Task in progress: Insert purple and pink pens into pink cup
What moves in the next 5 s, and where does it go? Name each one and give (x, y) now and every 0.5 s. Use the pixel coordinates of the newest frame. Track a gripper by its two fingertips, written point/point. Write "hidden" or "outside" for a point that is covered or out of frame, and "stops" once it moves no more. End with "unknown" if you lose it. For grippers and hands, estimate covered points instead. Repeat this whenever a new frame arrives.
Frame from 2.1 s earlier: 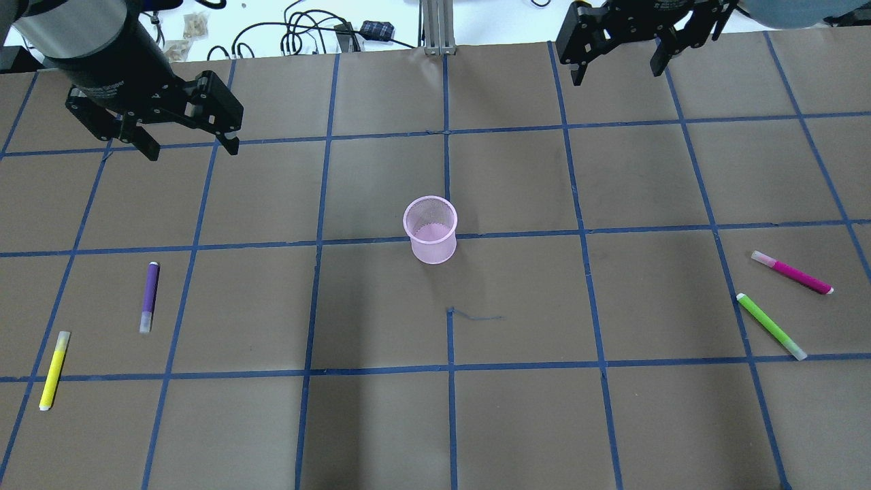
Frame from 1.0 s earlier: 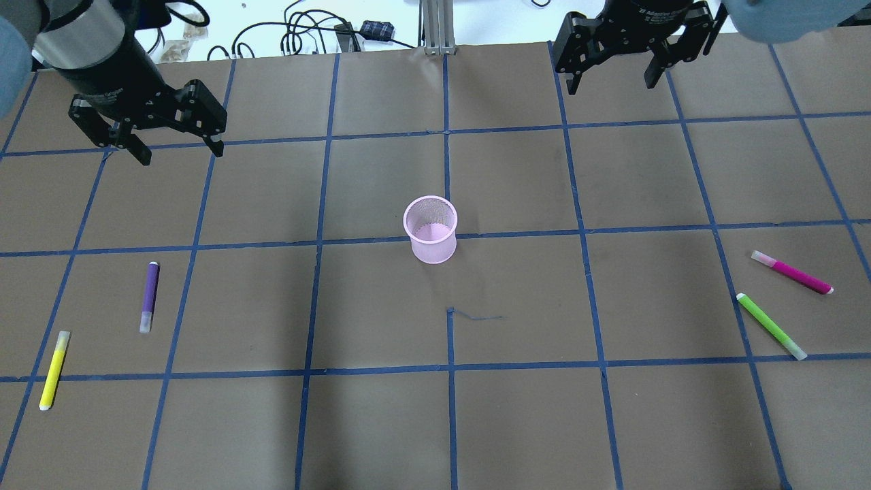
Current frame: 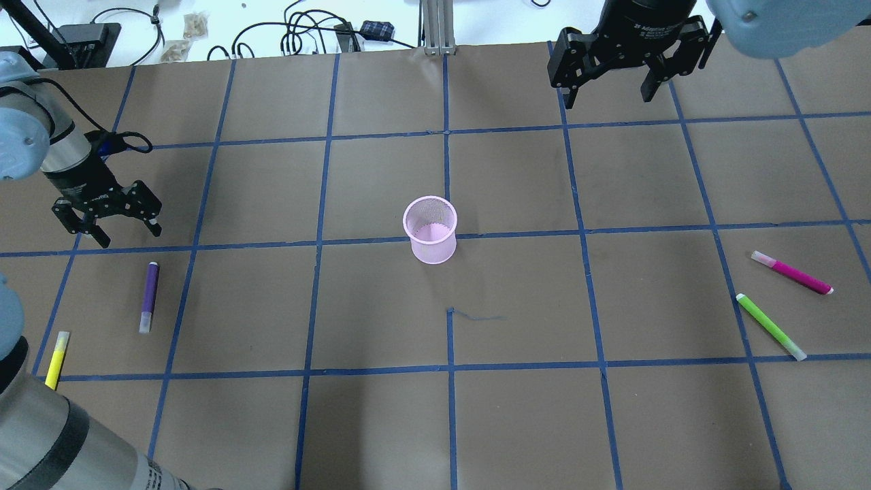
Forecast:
purple pen: (150, 298) (150, 298) (150, 298) (150, 298) (150, 298) (150, 298) (151, 298) (154, 296) (156, 291) (155, 280) (155, 260)
pink pen: (792, 272) (792, 272) (792, 272) (792, 272) (792, 272) (792, 272) (792, 272) (792, 273) (791, 275) (810, 267) (735, 232)
robot's left gripper: (111, 243)/(158, 233) (119, 262)/(165, 252) (125, 270)/(170, 260) (135, 275)/(170, 267) (142, 277)/(172, 269) (141, 277)/(171, 269) (139, 275)/(169, 267) (151, 274)/(162, 271) (154, 270)/(162, 268) (153, 258)/(161, 256) (142, 242)/(151, 240)
robot's right gripper: (570, 103)/(643, 96) (577, 107)/(650, 98) (695, 106)/(760, 83) outside outside (837, 274)/(845, 232) (826, 287)/(831, 251) (819, 286)/(822, 265) (817, 285)/(818, 274) (837, 280)/(838, 271) (823, 223)/(826, 214)

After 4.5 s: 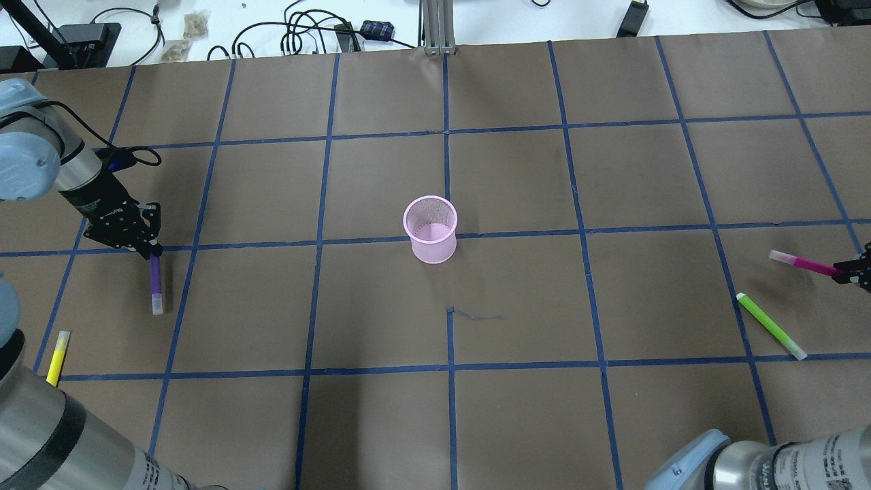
purple pen: (155, 279) (155, 258) (155, 237) (159, 220) (168, 206) (170, 206) (174, 194) (201, 166) (228, 138) (306, 125) (367, 159)
pink pen: (811, 267) (728, 228) (644, 190) (553, 179) (456, 194) hidden hidden hidden (433, 230) stops
robot's left gripper: (152, 257)/(160, 255) (142, 240)/(150, 238) (143, 217)/(152, 214) (158, 187)/(166, 184) (161, 175)/(169, 172) (162, 178)/(170, 174) (164, 165)/(172, 161) (155, 146)/(163, 141) (203, 104)/(212, 99) (294, 79)/(304, 75) (350, 132)/(360, 128)
robot's right gripper: (840, 277)/(841, 268) (817, 218)/(820, 208) (682, 179)/(687, 170) (561, 191)/(569, 182) (477, 202)/(483, 193) (460, 228)/(465, 218) (458, 234)/(471, 210) (502, 160)/(543, 113) (573, 113)/(637, 88) (594, 131)/(666, 124) (594, 131)/(667, 125)

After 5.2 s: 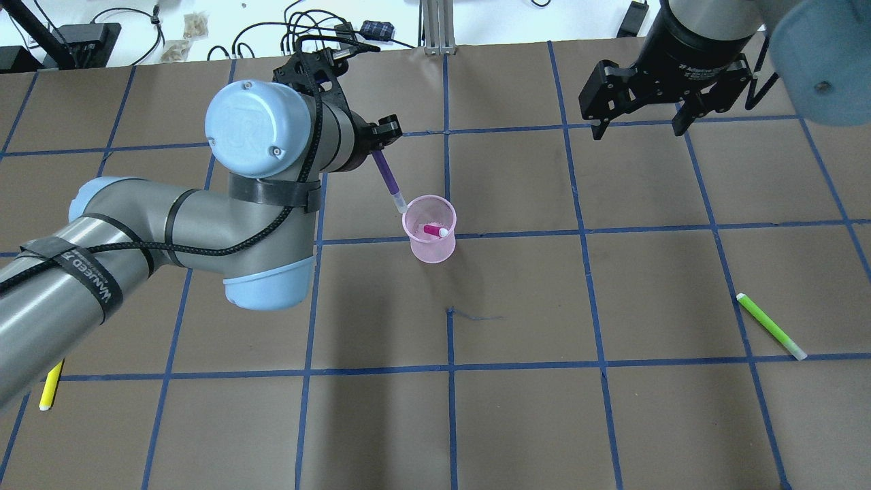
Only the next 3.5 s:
purple pen: (388, 176) (400, 187) (409, 194) (416, 200) (419, 205) (424, 219) stops
robot's left gripper: (367, 146)/(377, 142) (383, 158)/(392, 154) (392, 164)/(401, 161) (401, 170)/(410, 167) (402, 174)/(411, 171) (399, 178)/(413, 174) (349, 161)/(399, 143) (238, 137)/(296, 125)

